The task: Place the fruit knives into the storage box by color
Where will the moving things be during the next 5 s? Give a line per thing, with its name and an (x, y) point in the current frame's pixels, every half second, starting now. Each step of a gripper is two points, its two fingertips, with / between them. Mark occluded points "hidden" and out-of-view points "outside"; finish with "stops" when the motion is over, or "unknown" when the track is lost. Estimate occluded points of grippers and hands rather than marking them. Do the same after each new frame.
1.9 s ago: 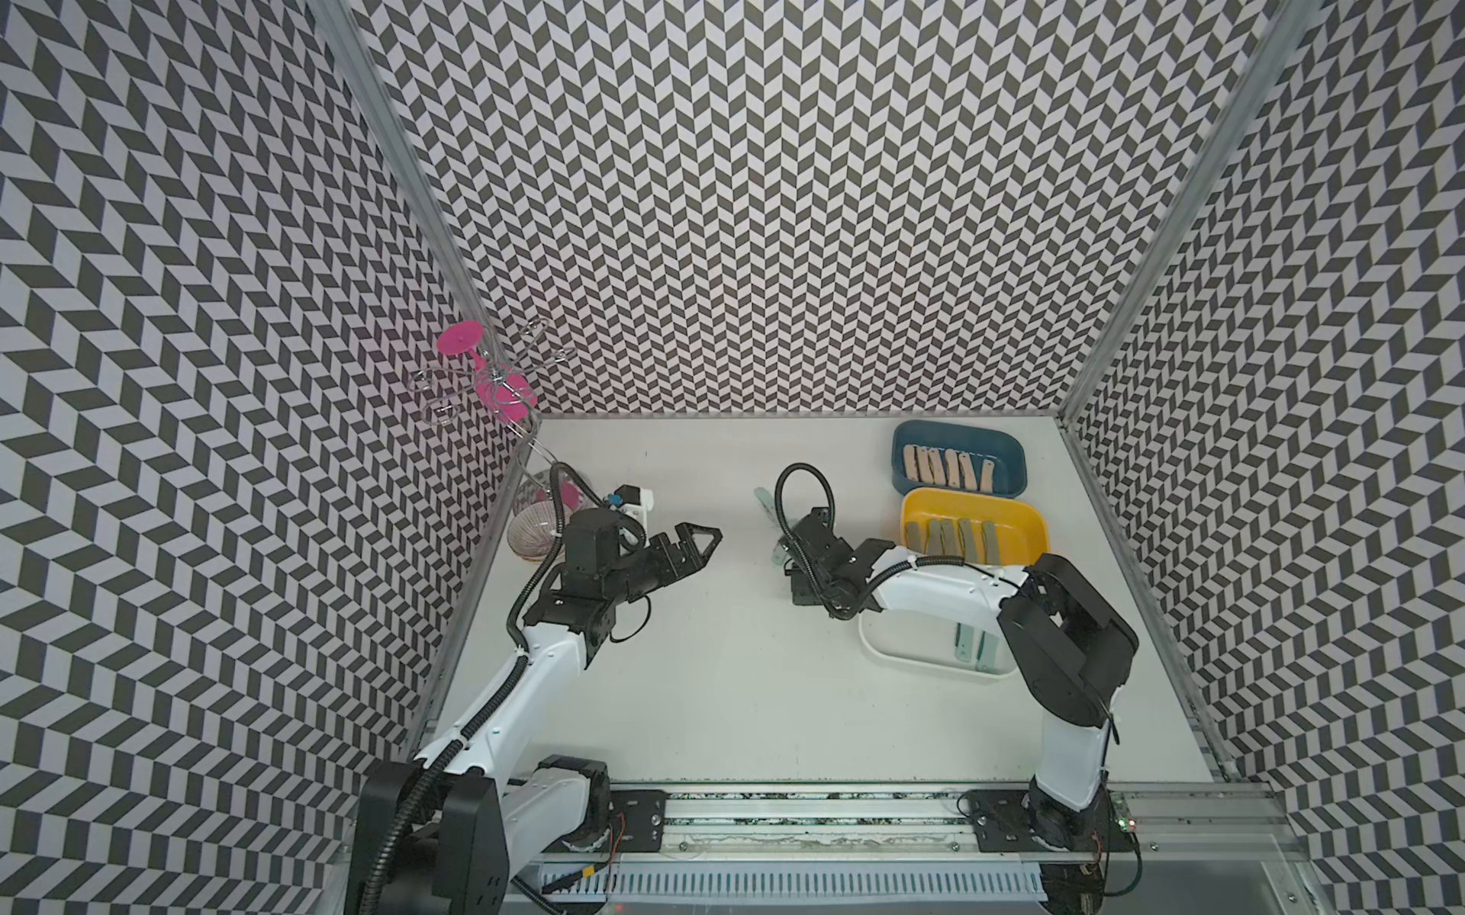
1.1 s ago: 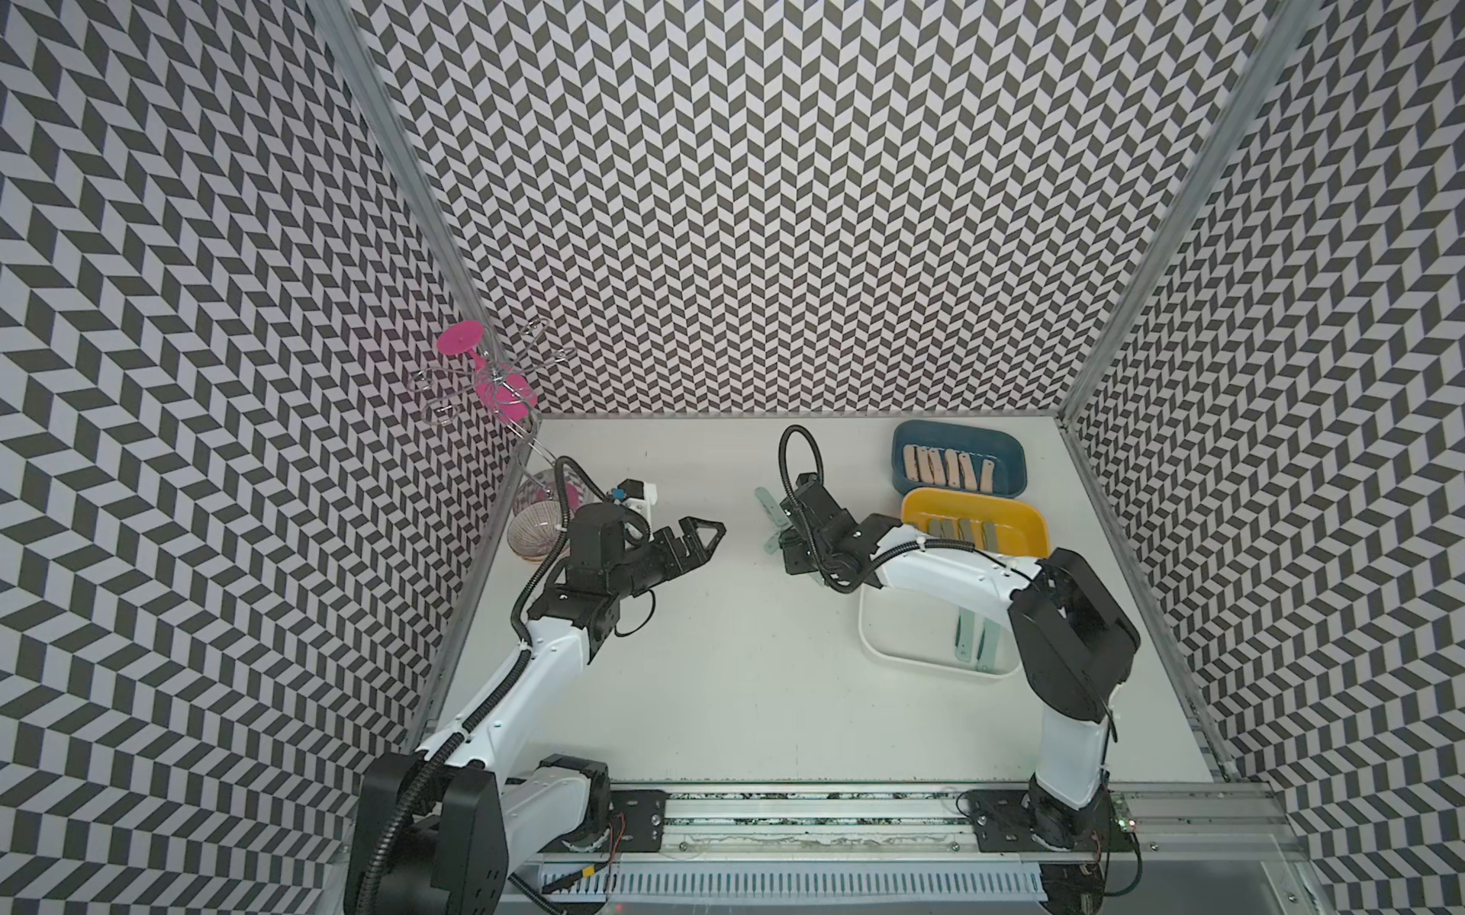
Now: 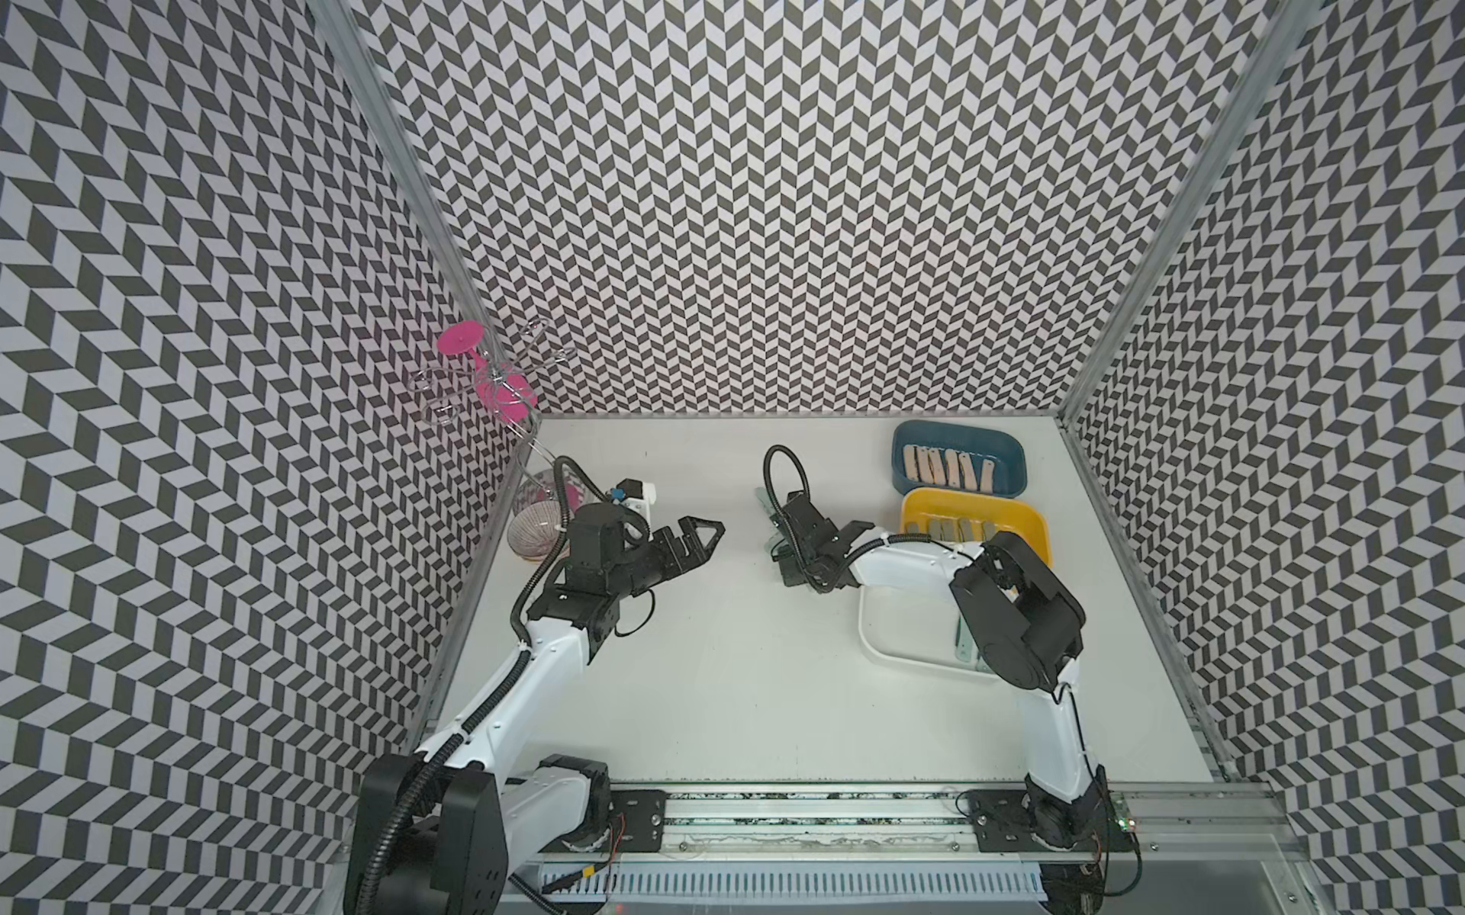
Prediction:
mint green fruit knife: (792, 563) (792, 563) (799, 574) (803, 565) hidden (920, 595) (933, 628) (941, 650) stops
robot's left gripper: (686, 546)/(723, 528) (686, 546)/(723, 528) (687, 547)/(724, 529) (694, 551)/(731, 533) (711, 548)/(749, 532) (735, 554)/(774, 540) (746, 551)/(785, 540) (747, 551)/(786, 540) (749, 557)/(790, 549) (752, 565)/(792, 556) (745, 553)/(789, 544)
robot's right gripper: (789, 564)/(802, 560) (790, 559)/(803, 556) (794, 559)/(803, 557) (795, 543)/(803, 542) (821, 513)/(829, 512) (917, 545)/(926, 547) (935, 594)/(939, 595) (914, 594)/(940, 597) (904, 629)/(938, 627) (902, 616)/(931, 612) (895, 576)/(926, 575)

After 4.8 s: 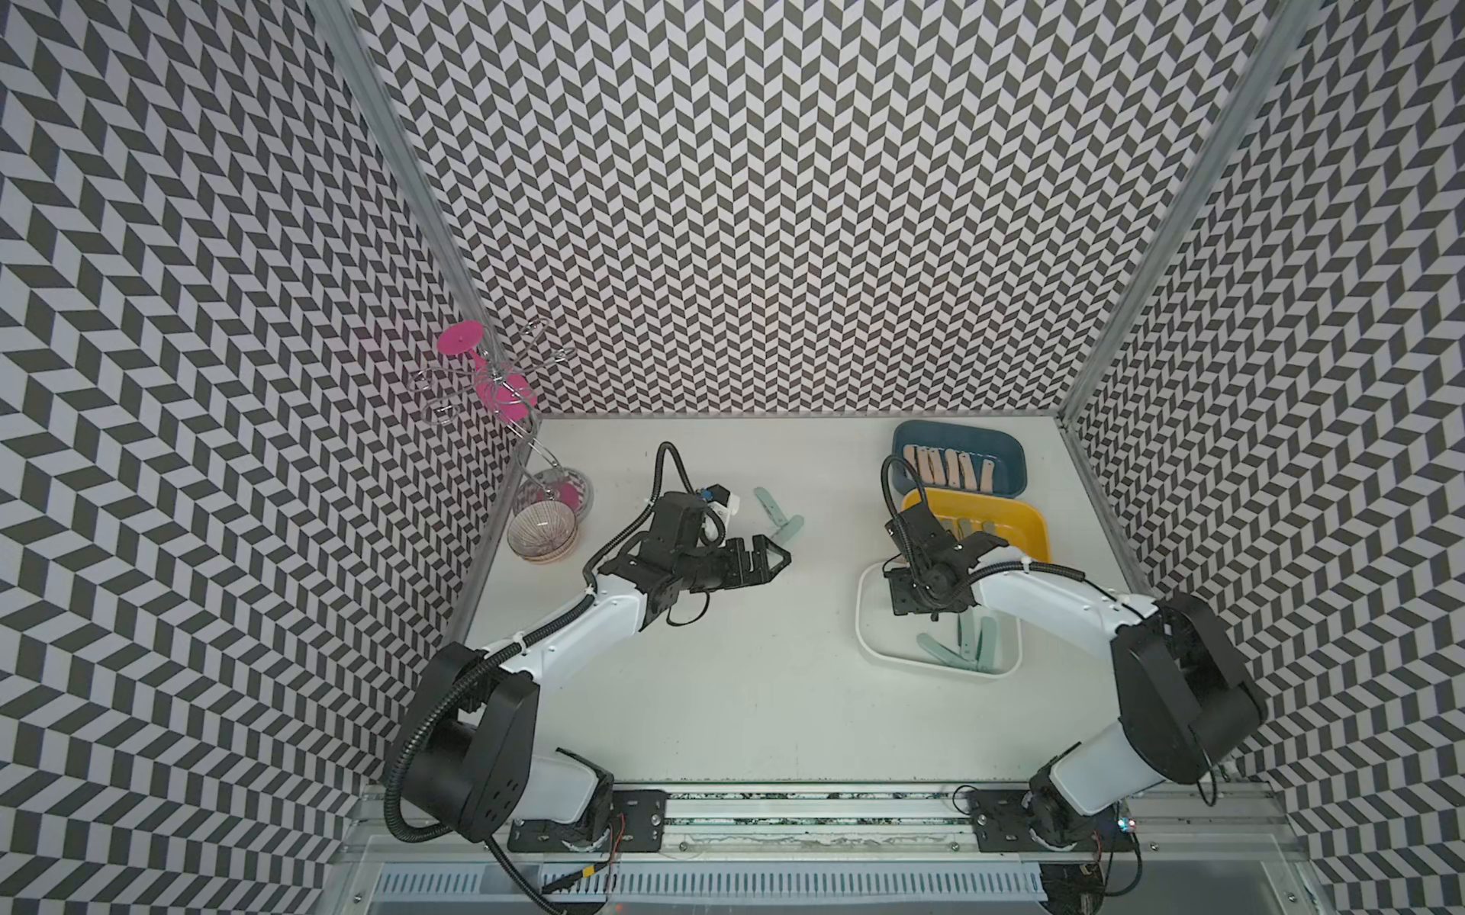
robot's left gripper: (748, 567)/(790, 559) (736, 555)/(782, 546) (711, 540)/(763, 526) (675, 531)/(725, 513) (678, 524)/(725, 502) (682, 520)/(727, 496) (681, 513)/(726, 489) (674, 516)/(720, 492) (692, 540)/(738, 519) stops
robot's right gripper: (896, 597)/(927, 594) (905, 588)/(936, 589) (906, 573)/(935, 574) (913, 616)/(943, 614) (908, 631)/(939, 626) (907, 623)/(935, 617) (904, 554)/(935, 552) (923, 576)/(955, 578) (910, 642)/(940, 640) (918, 658)/(947, 653) (925, 649)/(951, 642)

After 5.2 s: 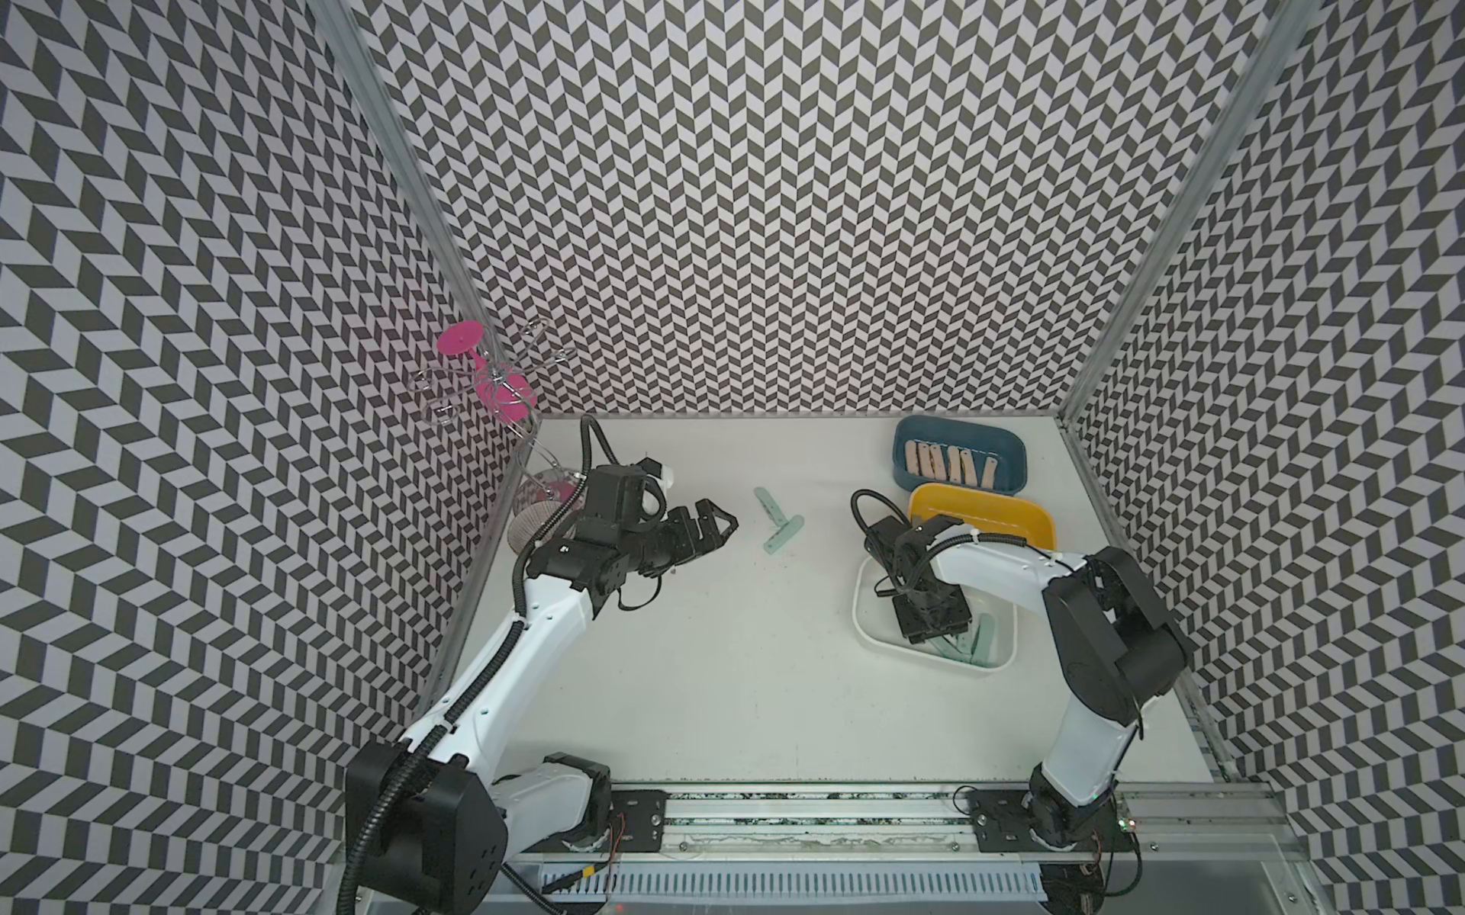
robot's left gripper: (692, 545)/(736, 523) (688, 544)/(732, 522) (689, 544)/(732, 522) (689, 545)/(733, 522) (691, 543)/(734, 520) (691, 543)/(734, 520) (691, 544)/(735, 519) (693, 544)/(736, 520) (700, 541)/(747, 523) (742, 536)/(794, 537) (748, 518)/(799, 524)
robot's right gripper: (924, 639)/(948, 633) (938, 632)/(960, 627) (916, 598)/(936, 596) (879, 617)/(893, 614) (882, 652)/(896, 648) (905, 631)/(920, 628) (913, 634)/(928, 632) (918, 631)/(933, 630) (877, 529)/(894, 529) (868, 522)/(898, 524) (859, 531)/(891, 534)

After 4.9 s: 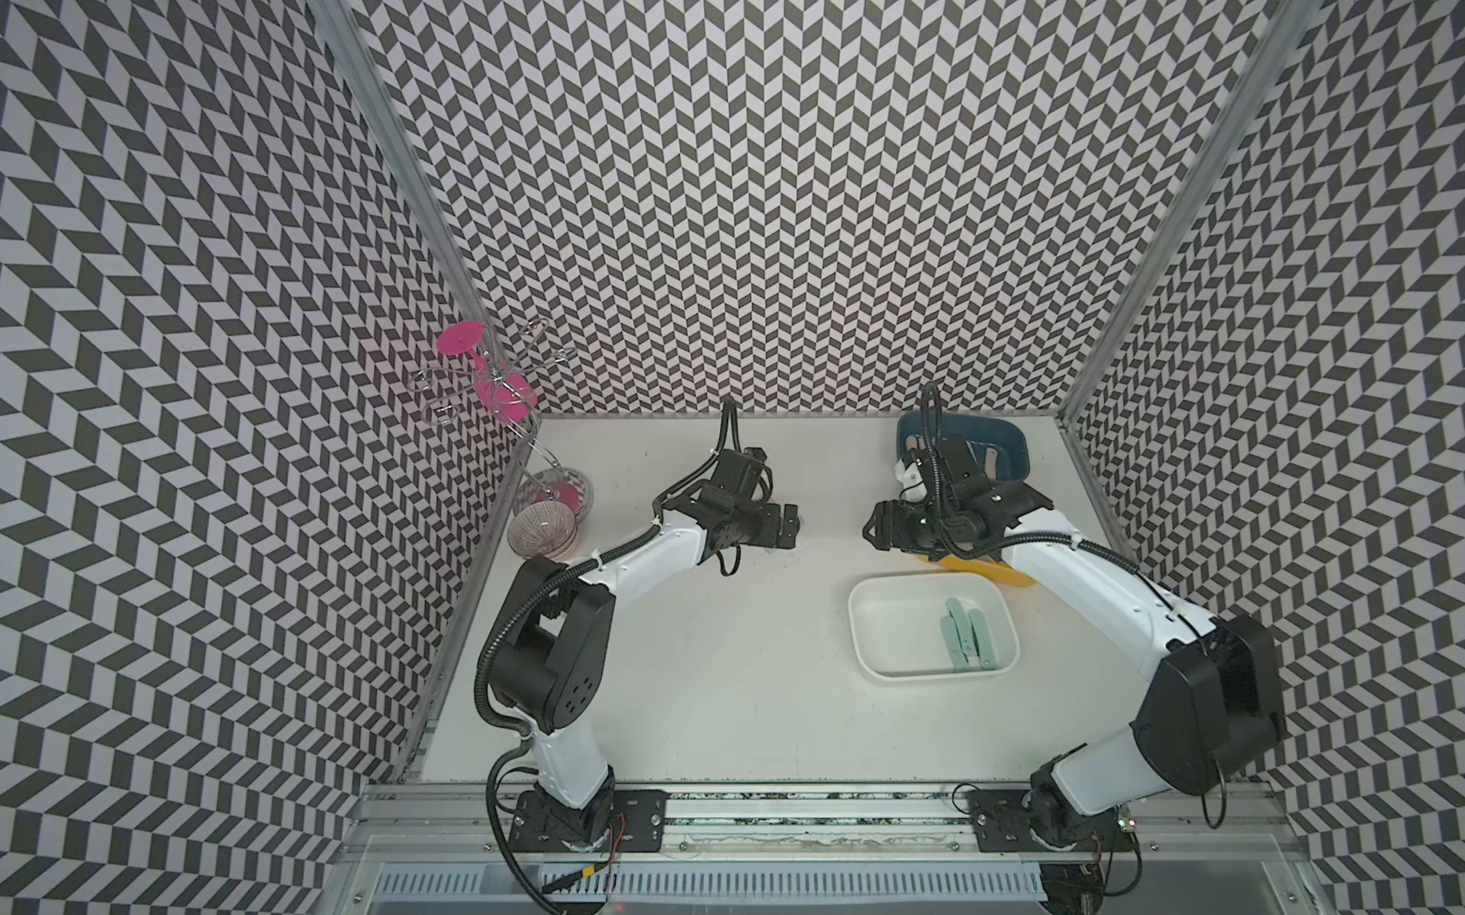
robot's left gripper: (746, 521)/(798, 525) (758, 529)/(806, 538) (795, 555)/(843, 570) (712, 524)/(764, 521) (691, 545)/(740, 537) (693, 547)/(742, 539) (694, 552)/(741, 544) stops
robot's right gripper: (861, 533)/(893, 536) (875, 518)/(907, 523) (886, 520)/(919, 524) (819, 498)/(852, 497) (785, 517)/(815, 514) (791, 525)/(816, 522) stops

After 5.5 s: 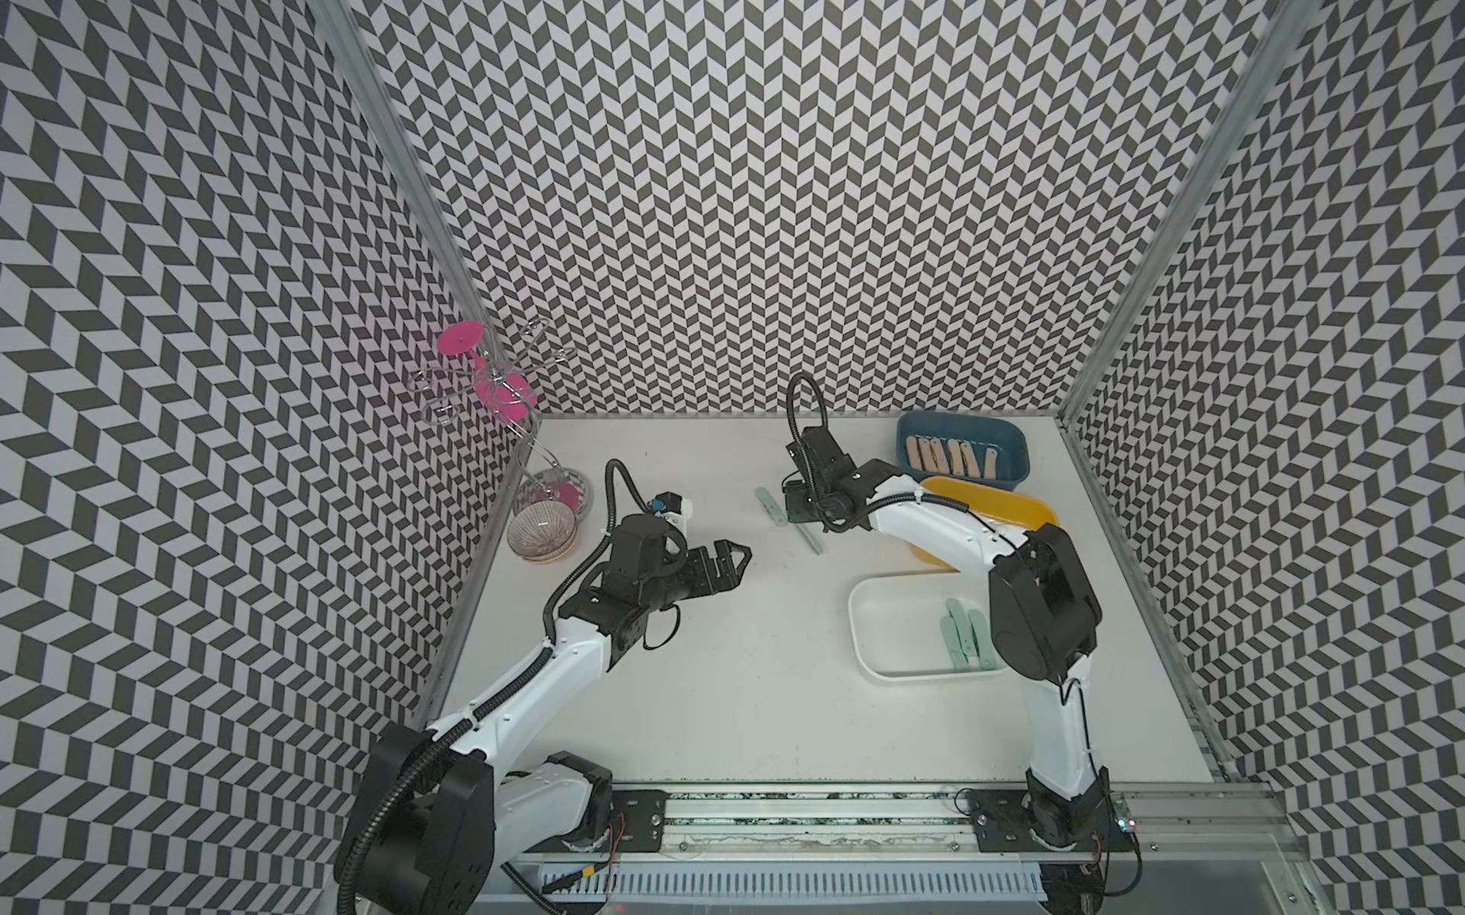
mint green fruit knife: (808, 535) (774, 538) (774, 538) (771, 540) (769, 542) (773, 546) (785, 539) hidden hidden hidden (897, 629)
robot's left gripper: (706, 563)/(751, 553) (718, 569)/(763, 560) (697, 561)/(742, 547) (694, 563)/(739, 549) (693, 564)/(738, 551) (694, 567)/(739, 553) (697, 569)/(741, 554) (736, 565)/(781, 556) (762, 561)/(808, 555) stops
robot's right gripper: (797, 501)/(804, 500) (808, 503)/(824, 501) (774, 539)/(801, 530) (764, 550)/(784, 540) (767, 541)/(778, 536) (770, 548)/(778, 544) (778, 547)/(787, 544) (854, 563)/(865, 561) (907, 620)/(918, 620) (894, 631)/(904, 631) (881, 603)/(905, 602)

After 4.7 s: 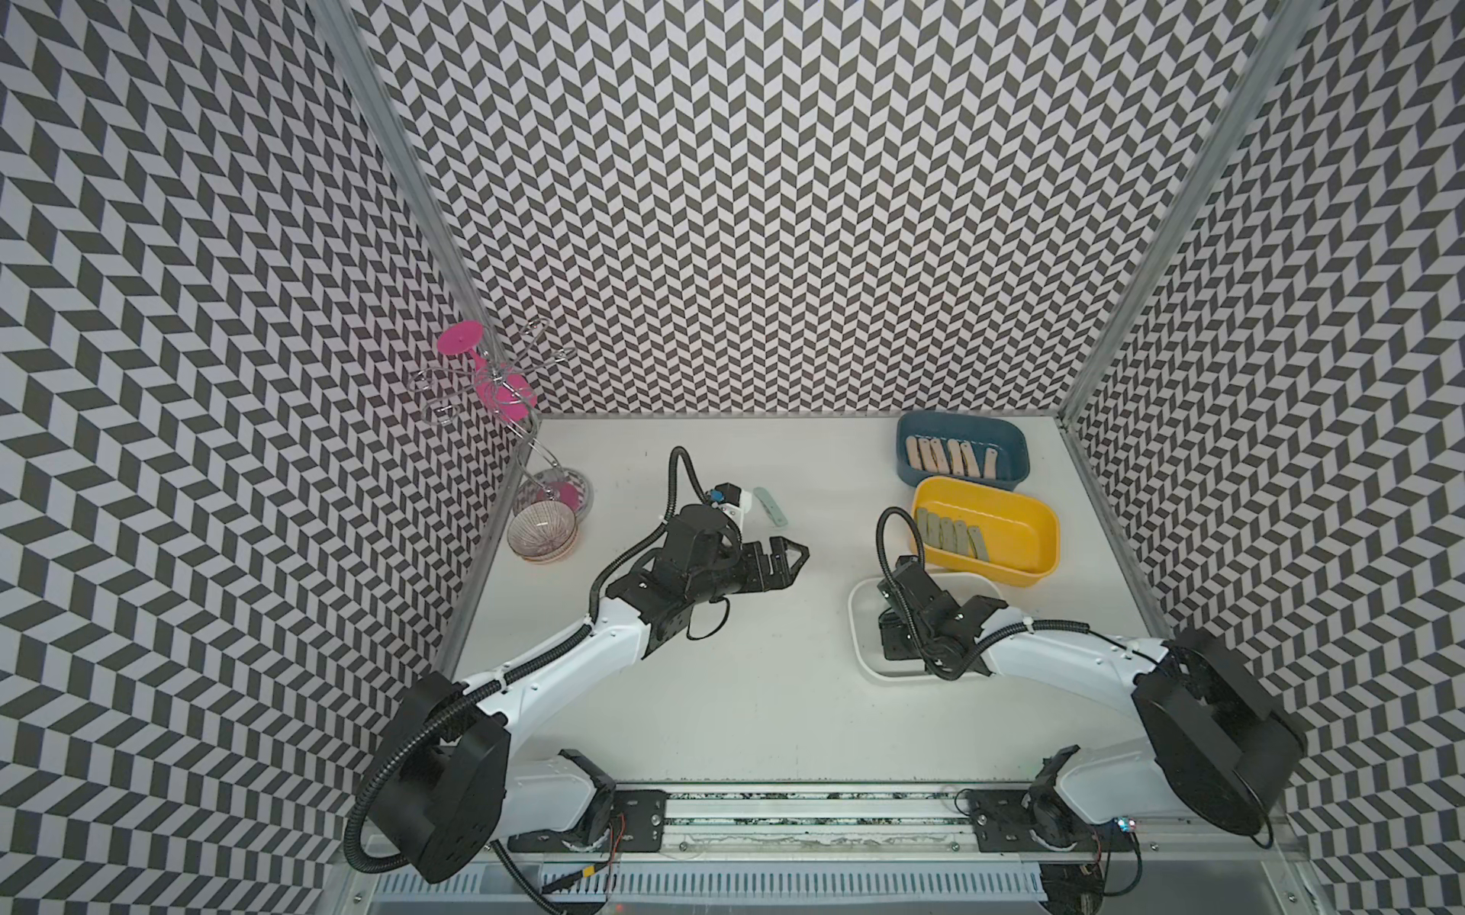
mint green fruit knife: (769, 506) (769, 506) (769, 506) hidden hidden hidden (778, 493) (845, 519) (887, 612) (877, 625) (874, 629)
robot's left gripper: (762, 559)/(808, 553) (732, 541)/(777, 532) (658, 538)/(703, 520) (654, 544)/(697, 525) (657, 548)/(700, 529) (659, 548)/(701, 529) (665, 548)/(706, 530) (691, 555)/(732, 540) (700, 556)/(742, 542) stops
robot's right gripper: (888, 633)/(904, 632) (861, 535)/(889, 533) (761, 468)/(794, 459) (743, 490)/(774, 478) (759, 512)/(779, 503) (763, 508)/(771, 505) (772, 496)/(781, 493) (843, 532)/(852, 530) (883, 626)/(892, 626) (868, 633)/(877, 633) (859, 640)/(879, 640)

